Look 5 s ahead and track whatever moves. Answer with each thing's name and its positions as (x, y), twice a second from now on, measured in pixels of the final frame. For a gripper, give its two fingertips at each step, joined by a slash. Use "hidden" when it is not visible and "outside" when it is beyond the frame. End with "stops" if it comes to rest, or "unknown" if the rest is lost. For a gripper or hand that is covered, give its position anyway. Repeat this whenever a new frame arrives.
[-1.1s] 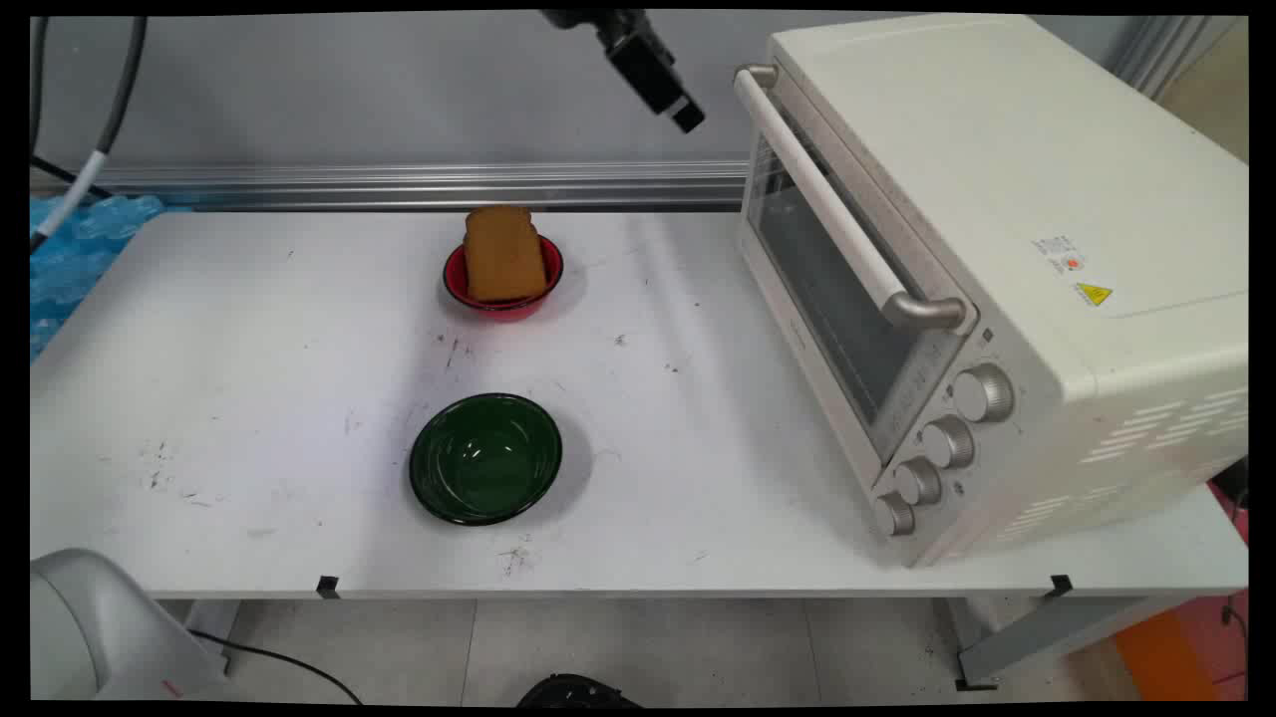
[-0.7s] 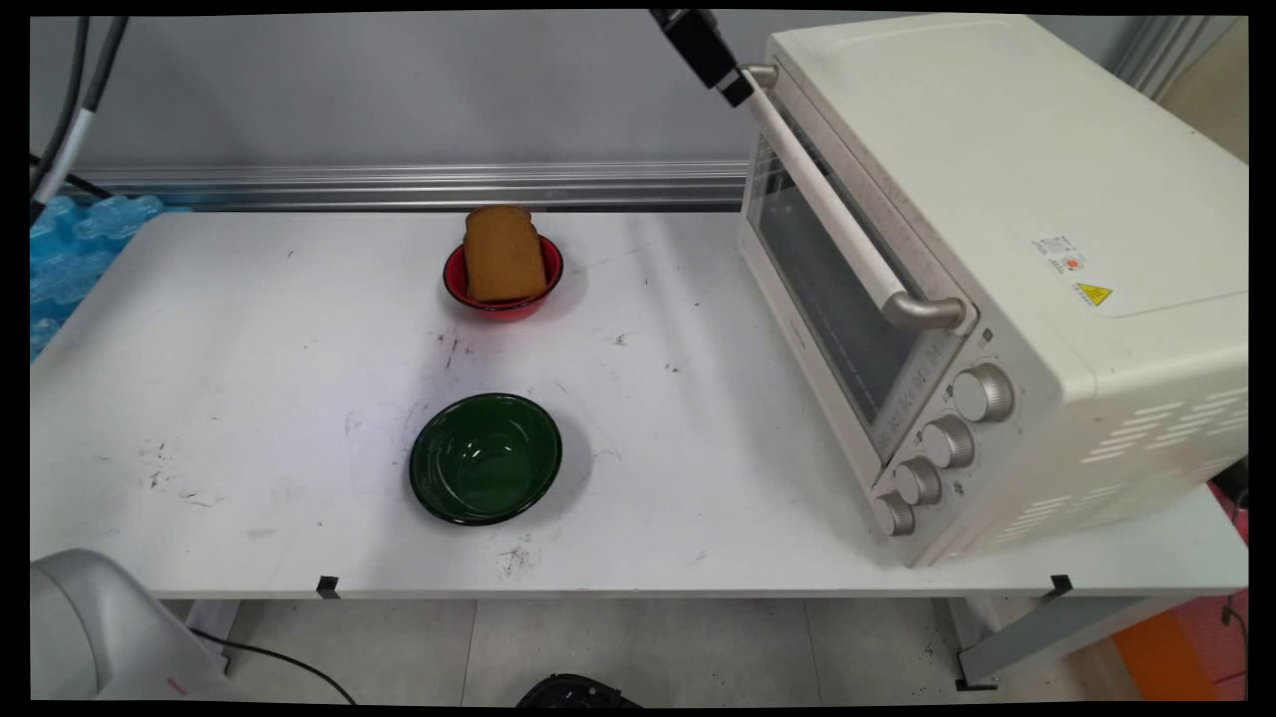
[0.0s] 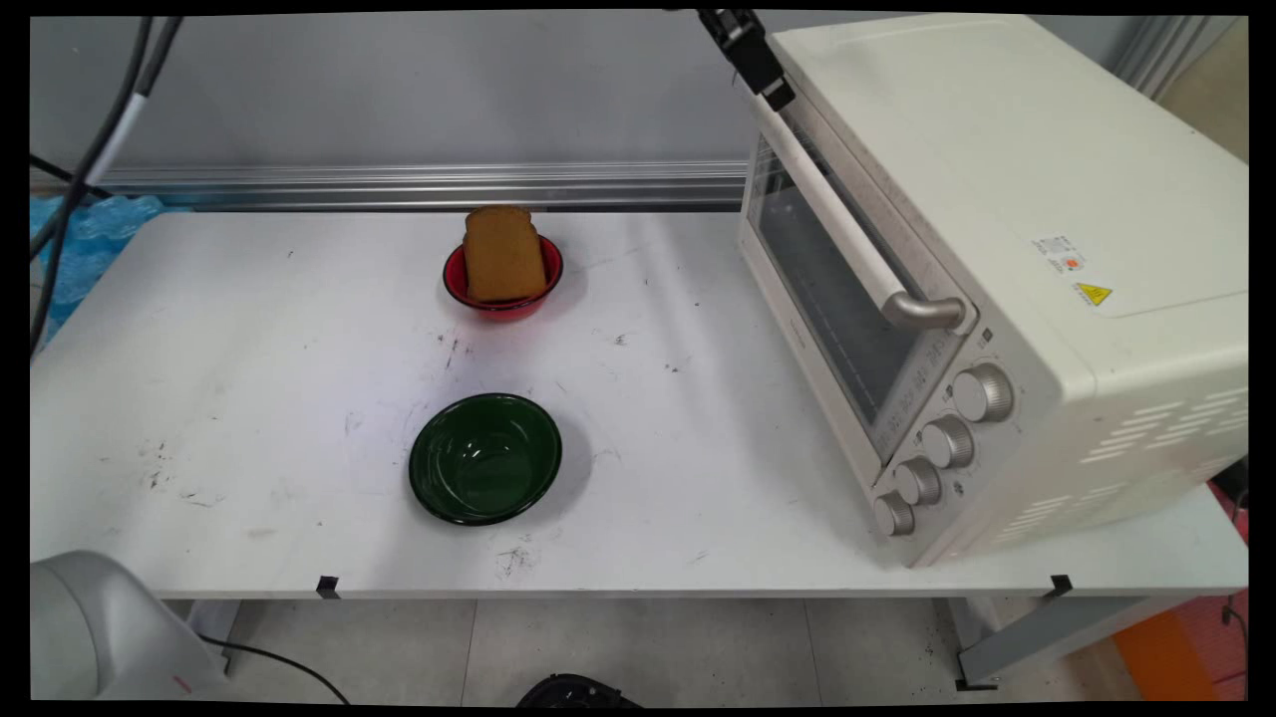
glass oven door with handle: (833, 275) (833, 275) (833, 275) (826, 277) (809, 277) (791, 282) (772, 286) (757, 294) (744, 303) (736, 311) (729, 319)
black robot gripper: (784, 104)/(772, 92) (793, 110)/(781, 98) (800, 120)/(788, 108) (786, 135)/(774, 123) (760, 157)/(750, 143) (734, 181)/(725, 166) (709, 204)/(701, 188) (687, 226)/(679, 208) (669, 245)/(661, 227) (656, 258)/(649, 241) (643, 271)/(637, 255)

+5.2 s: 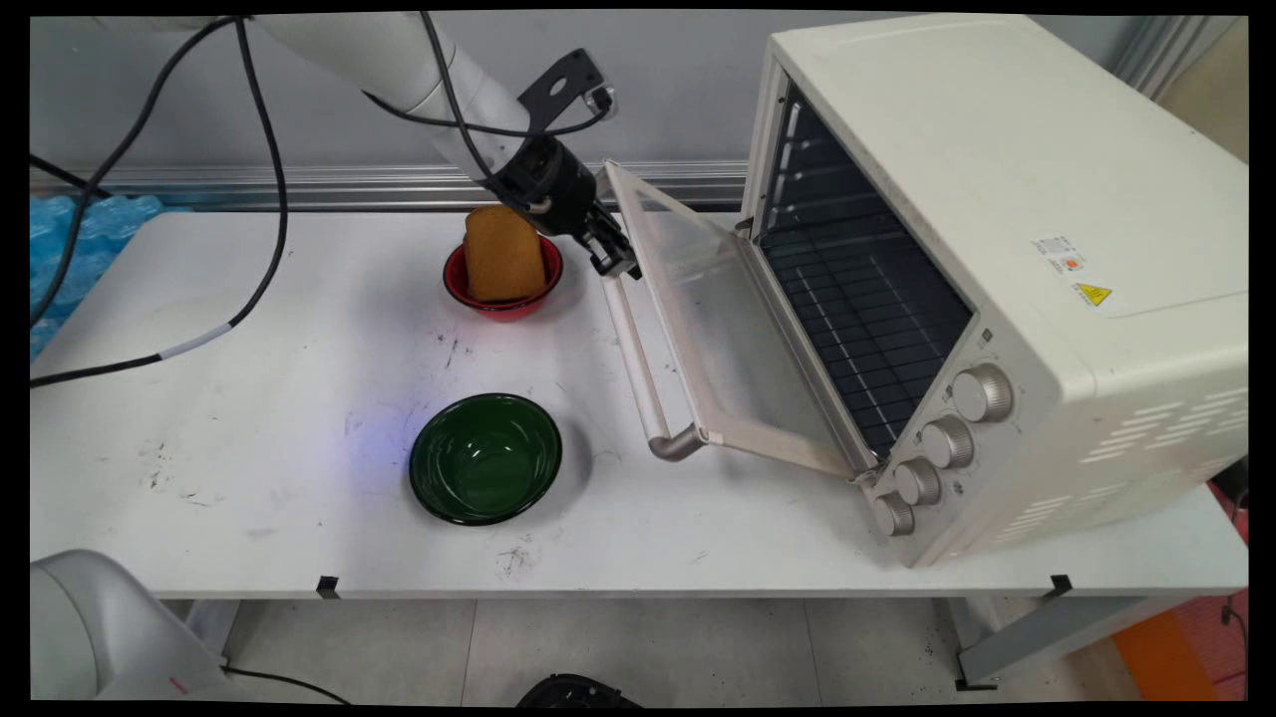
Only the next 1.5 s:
black robot gripper: (638, 277)/(632, 261) (625, 284)/(619, 267) (608, 295)/(602, 277) (605, 294)/(599, 276)

